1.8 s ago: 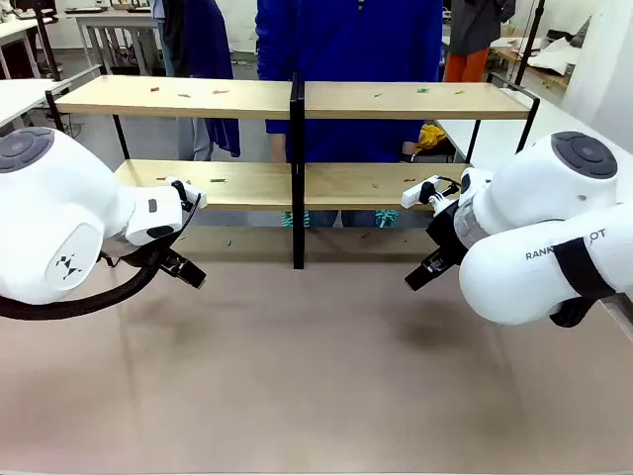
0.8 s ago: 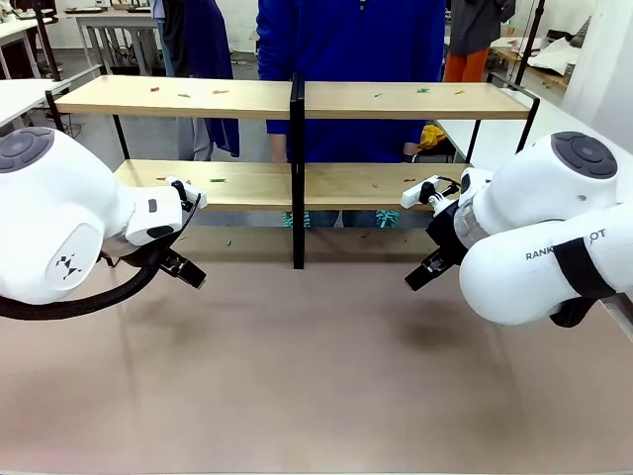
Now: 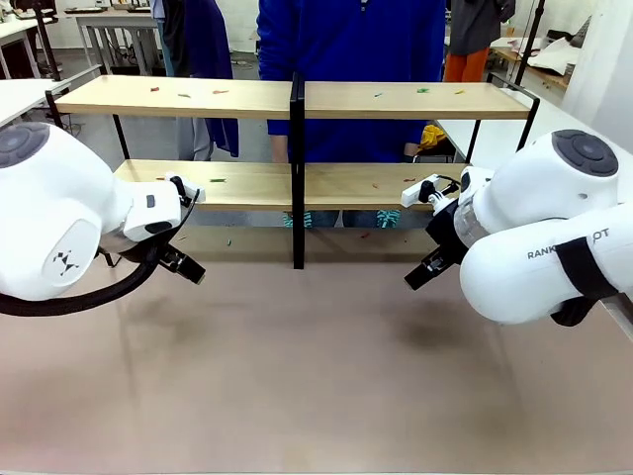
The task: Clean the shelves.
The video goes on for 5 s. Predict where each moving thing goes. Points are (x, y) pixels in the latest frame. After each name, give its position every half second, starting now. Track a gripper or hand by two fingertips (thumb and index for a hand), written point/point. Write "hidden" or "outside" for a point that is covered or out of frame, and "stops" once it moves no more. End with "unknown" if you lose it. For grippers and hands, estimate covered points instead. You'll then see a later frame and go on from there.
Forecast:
turquoise microfiber duster: (396, 200) (396, 200) (394, 191) (386, 169) (368, 128) (351, 53) (373, 7) (401, 3) (412, 5) (436, 9) (448, 19)
hand on the right: (403, 181)/(408, 191) (403, 181)/(408, 191) (407, 176)/(411, 187) (402, 153)/(402, 165) (380, 104)/(374, 117) (358, 35)/(349, 48) (383, 1)/(373, 6) (413, 0)/(404, 0) (424, 0)/(409, 2) (424, 12)/(404, 18) (423, 22)/(402, 30)
robot's left gripper: (199, 281)/(165, 259) (168, 188)/(129, 160) (55, 100)/(0, 61) (63, 104)/(18, 75) outside (8, 30)/outside (20, 40)/outside stops
robot's right gripper: (443, 260)/(410, 283) (477, 184)/(437, 210) (573, 90)/(520, 129) (556, 107)/(512, 132) (627, 39)/(589, 38) outside/(602, 24) outside/(595, 19) (606, 25)/(554, 22) (589, 68)/(534, 61) (591, 72)/(535, 63) (586, 83)/(532, 75)

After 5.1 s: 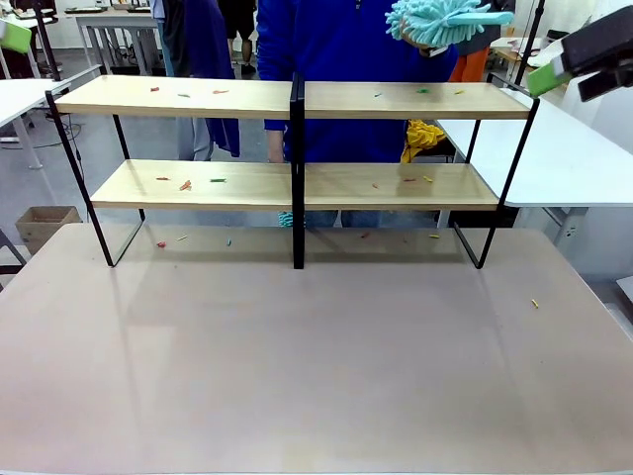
turquoise microfiber duster: (447, 21) (447, 21) (447, 22) (447, 23) (450, 23) (454, 21) (470, 33) (538, 108) (560, 163) (513, 188) (495, 199)
turquoise microfiber duster: (287, 202) (287, 202) (287, 202) (288, 202) (290, 202) (294, 202) (298, 205) (292, 218) (289, 226) hidden hidden
hand on the left: (283, 176)/(278, 185) (283, 176)/(278, 185) (284, 176)/(279, 185) (284, 176)/(279, 185) (286, 176)/(281, 185) (289, 177)/(284, 186) (292, 182)/(287, 191) (287, 205)/(282, 214) (287, 220)/(281, 229) (291, 220)/(285, 229) (297, 185)/(291, 194)
hand on the right: (423, 23)/(403, 31) (424, 23)/(403, 31) (425, 23)/(404, 31) (426, 25)/(406, 33) (429, 26)/(409, 35) (433, 27)/(412, 35) (419, 46)/(397, 55) (412, 153)/(407, 164) (405, 218)/(410, 228) (400, 218)/(405, 228) outside
robot's right gripper: (577, 91)/(531, 80) (586, 37)/outside (493, 61)/outside (472, 49)/outside (472, 39)/(467, 1) (466, 36)/(464, 22) (485, 36)/(484, 27) outside outside (597, 212)/(595, 212) (540, 224)/(536, 223)

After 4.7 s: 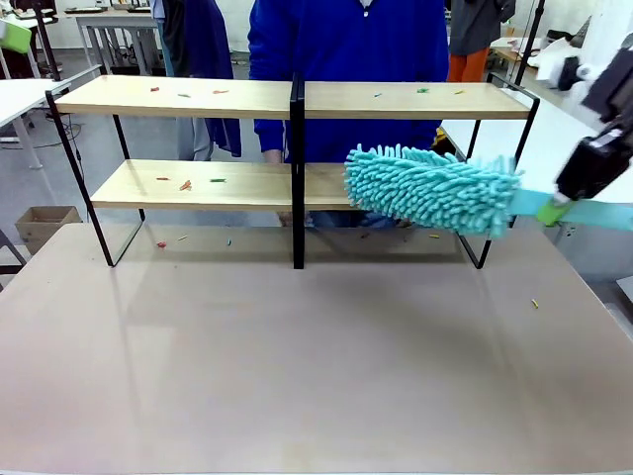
turquoise microfiber duster: (494, 198) (496, 199) (497, 200) (500, 200) (569, 195) (597, 134) (573, 138) (521, 184) (470, 230) (454, 223) (423, 208)
turquoise microfiber duster: hidden hidden (328, 123) (277, 30) (263, 44) (230, 50) (193, 50) (161, 53) (129, 56) (164, 47) (243, 137)
red scrap: (154, 89) (154, 89) (154, 89) (154, 89) (154, 89) (154, 89) (135, 136) (102, 215) (70, 294) (63, 310) (63, 310)
pale green scrap: (184, 95) (184, 95) (184, 95) (184, 95) (184, 95) (184, 95) (175, 137) (160, 207) (144, 277) (141, 291) (141, 291)
light orange scrap: (220, 92) (220, 92) (220, 92) (220, 92) (220, 92) (213, 92) (185, 146) (145, 236) (106, 326) (98, 344) (98, 344)
hand on the left: (293, 220)/(287, 229) (300, 162)/(294, 171) (308, 105)/(302, 114) (277, 0)/(269, 10) (258, 9)/(251, 22) (222, 10)/(233, 14) (187, 17)/(197, 21) (157, 28)/(166, 35) (127, 39)/(135, 49) (148, 50)/(148, 65) (235, 124)/(229, 137)
hand on the right: (398, 218)/(403, 228) outside outside outside (385, 178)/(389, 189) (383, 178)/(387, 189) (380, 179)/(384, 190) (377, 182)/(381, 192) (374, 184)/(378, 195) (386, 181)/(390, 192) outside
robot's right gripper: (549, 221)/(545, 220) (548, 225)/(544, 224) (549, 223)/(546, 223) (551, 222)/(547, 222) outside outside outside outside (520, 262)/(518, 263) (516, 252)/(512, 252) (472, 237)/(467, 237)

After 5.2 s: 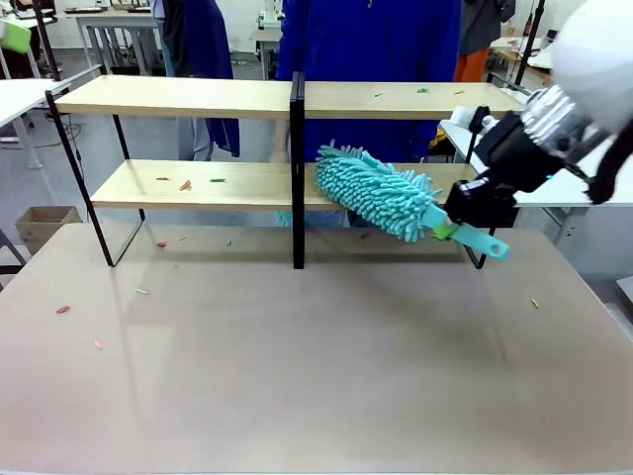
turquoise microfiber duster: (404, 204) (411, 198) (460, 194) (502, 200) (536, 221) (564, 237) hidden hidden hidden hidden hidden
turquoise microfiber duster: (283, 201) (270, 213) hidden hidden hidden (339, 155) (342, 111) (346, 68) (379, 61) (420, 62) (457, 66)
hand on the left: (283, 170)/(277, 180) (267, 198)/(264, 215) (269, 211)/(264, 223) (279, 205)/(273, 215) (301, 171)/(297, 181) (321, 133)/(319, 143) (336, 82)/(338, 92) (351, 30)/(357, 40) (380, 23)/(383, 36) (412, 27)/(411, 45) (440, 32)/(435, 53)
hand on the right: outside outside outside (396, 211)/(402, 221) (402, 193)/(407, 203) (408, 178)/(412, 189) (408, 178)/(412, 189) (408, 177)/(412, 188) (412, 177)/(416, 188) (416, 177)/(420, 188) (419, 177)/(423, 188)
robot's right gripper: (447, 236)/(442, 236) (440, 229)/(434, 226) (511, 220)/(505, 216) (478, 223)/(471, 220) (470, 263)/(465, 260) outside outside outside outside outside outside

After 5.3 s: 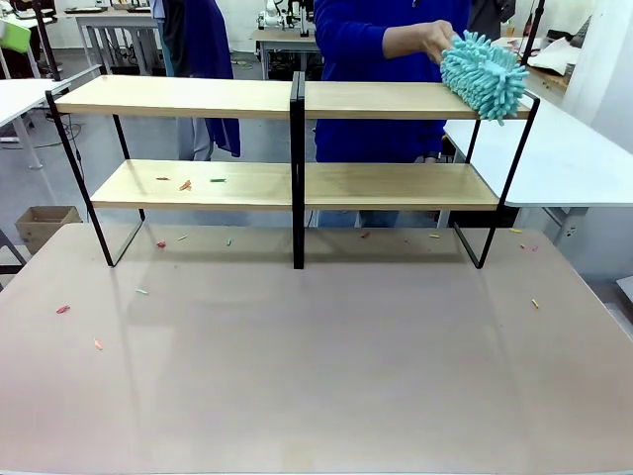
turquoise microfiber duster: hidden hidden hidden hidden hidden (448, 208) (357, 210) (283, 194) (266, 192) (252, 189) (241, 184)
turquoise microfiber duster: (474, 69) (489, 69) (465, 38) (375, 163) hidden hidden hidden hidden hidden hidden (324, 213)
hand on the left: (454, 35)/(446, 57) (466, 39)/(458, 58) (432, 36)/(429, 54) (350, 134)/(345, 146) (306, 168)/(301, 178) (280, 181)/(276, 190) (279, 191)/(274, 200) (301, 171)/(296, 181) outside outside outside
robot's right gripper: outside outside outside outside outside (573, 223)/(572, 232) (431, 235)/(427, 242) (334, 221)/(329, 226) (318, 227)/(310, 230) (266, 227)/(259, 226) (250, 221)/(243, 219)

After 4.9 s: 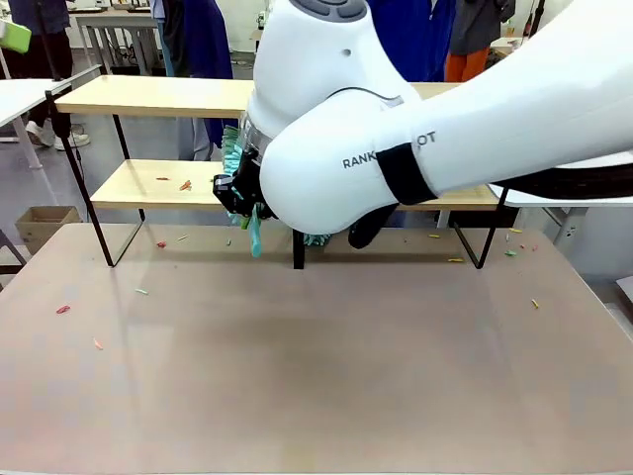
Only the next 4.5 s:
turquoise microfiber duster: (244, 186) (218, 184) (173, 190) (135, 185) (105, 161) (185, 208) (244, 215) (258, 198) (292, 140) (333, 73)
turquoise microfiber duster: (318, 212) (358, 216) (409, 218) (441, 212) (445, 194) (420, 201) (444, 200) (437, 188) (436, 180) (439, 173)
yellow scrap: (455, 259) (455, 259) hidden hidden hidden hidden hidden (483, 243) stops
red scrap: (162, 179) (162, 179) hidden hidden (70, 265) stops
orange scrap: (185, 185) (185, 185) hidden hidden (44, 275) stops
green scrap: (218, 180) hidden hidden hidden (32, 258) stops
yellow scrap: (434, 237) (434, 237) hidden hidden hidden (456, 237) hidden (455, 237) (462, 236) (470, 235)
hand on the left: outside outside outside outside (429, 155)/(421, 166) outside (428, 153)/(420, 169) (412, 147)/(405, 161) (410, 144)/(403, 156) (412, 142)/(406, 154)
robot's right gripper: (253, 225)/(246, 223) (222, 230)/(215, 228) (180, 240)/(173, 237) (98, 220)/(91, 216) (113, 192)/(106, 187) (198, 245)/(191, 242) (306, 240)/(300, 240) (305, 235)/(299, 235) (383, 167)/(379, 167) (394, 130)/(390, 130)

